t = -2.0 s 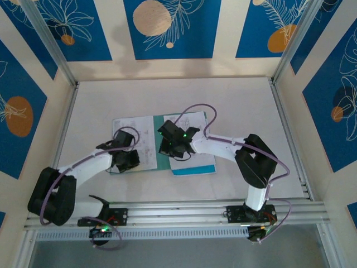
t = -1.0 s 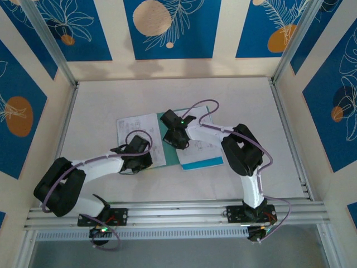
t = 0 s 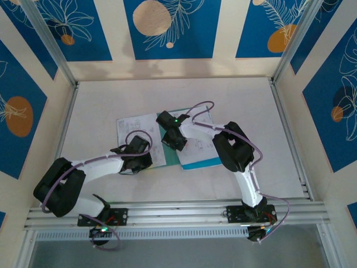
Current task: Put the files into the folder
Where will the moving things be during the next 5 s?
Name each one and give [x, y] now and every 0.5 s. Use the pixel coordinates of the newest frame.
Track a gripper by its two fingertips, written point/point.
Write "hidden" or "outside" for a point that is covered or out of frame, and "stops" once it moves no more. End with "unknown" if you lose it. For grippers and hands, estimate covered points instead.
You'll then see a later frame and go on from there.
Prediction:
robot's right gripper: [173, 146]/[173, 146] [174, 146]/[174, 147] [175, 142]/[175, 142] [172, 137]/[172, 137] [173, 143]/[173, 143] [172, 143]/[173, 143] [173, 143]/[173, 143] [174, 143]/[175, 143] [174, 143]/[175, 143] [175, 143]/[175, 144] [174, 139]/[175, 139]

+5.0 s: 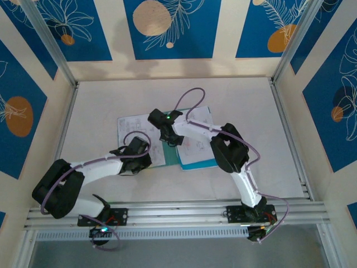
robot's right gripper: [174, 139]/[175, 139] [172, 139]/[173, 139] [173, 144]/[173, 145] [174, 144]/[174, 144] [177, 144]/[178, 145] [171, 133]/[171, 133] [171, 143]/[171, 143] stops

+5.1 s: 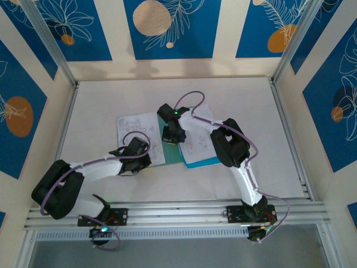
white printed sheets: [197, 133] [197, 134] [197, 135] [197, 135] [197, 135] [197, 136] [197, 137] [194, 140] stops
blue document: [197, 138] [197, 139] [197, 140] [197, 140] [197, 140] [197, 141] [196, 142] [193, 145] stops
robot's left gripper: [146, 162]/[146, 162] [146, 162]/[146, 162] [145, 162]/[145, 162] [145, 162]/[145, 162] [145, 163]/[145, 163] [145, 163]/[145, 163] [143, 163]/[143, 163] [152, 165]/[158, 163] [173, 174]/[180, 171] [179, 173]/[185, 169] [180, 172]/[185, 168]
robot's right gripper: [172, 142]/[173, 143] [174, 138]/[175, 138] [174, 135]/[177, 135] [162, 132]/[174, 139] [158, 124]/[165, 133] [160, 113]/[166, 122] [167, 110]/[174, 117] [197, 150]/[202, 154] [195, 150]/[199, 155] [195, 151]/[198, 155] [195, 154]/[198, 158]

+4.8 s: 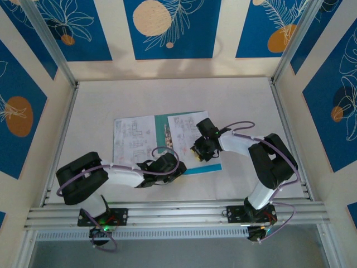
blue document: [193, 145] [193, 145] [193, 145] [193, 145] [193, 144] [192, 144] [192, 143] [191, 140] stops
robot's left gripper: [180, 172]/[185, 169] [180, 172]/[184, 169] [180, 172]/[183, 170] [180, 173]/[182, 171] [181, 172]/[181, 172] [180, 171]/[180, 171] [178, 167]/[178, 167] [176, 164]/[176, 164] [176, 161]/[176, 161] [176, 160]/[176, 160] [174, 162]/[174, 162]
robot's right gripper: [194, 152]/[197, 156] [196, 155]/[199, 159] [195, 156]/[199, 161] [196, 158]/[199, 163] [194, 157]/[198, 162] [199, 147]/[208, 156] [202, 147]/[211, 156] stops

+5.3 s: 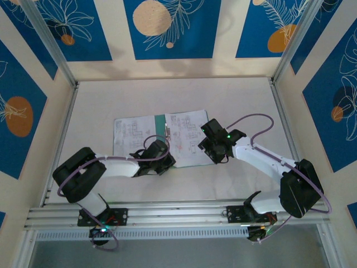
robot's left gripper: [174, 162]/[174, 162] [174, 162]/[174, 162] [173, 162]/[174, 161] [170, 162]/[173, 159] [162, 160]/[165, 158] [141, 161]/[141, 161] [138, 164]/[138, 164] stops
robot's right gripper: [204, 147]/[212, 156] [204, 147]/[212, 156] [203, 147]/[212, 156] [203, 147]/[212, 156] [192, 140]/[197, 144] [170, 127]/[170, 127] [167, 121]/[167, 121] [166, 121]/[166, 121] [166, 122]/[166, 122] [165, 122]/[165, 122] [164, 124]/[165, 124]

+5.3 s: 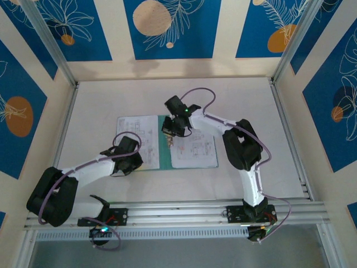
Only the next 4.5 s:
green folder with metal clip: [165, 142] [170, 140] [175, 138] [179, 136] stops
white printed sheets: [193, 141] [197, 135] [201, 130] [204, 125] stops
robot's left gripper: [138, 163]/[138, 163] [146, 163]/[146, 163] [162, 164]/[162, 164] [170, 165]/[170, 165] [175, 166]/[175, 166] stops
robot's right gripper: [166, 133]/[166, 133] [182, 139]/[184, 140] [183, 131]/[188, 138] [183, 127]/[187, 134] [187, 128]/[190, 133] [187, 129]/[189, 135] [187, 130]/[189, 133] [188, 131]/[189, 133] [189, 133]/[190, 133] [192, 137]/[192, 137]

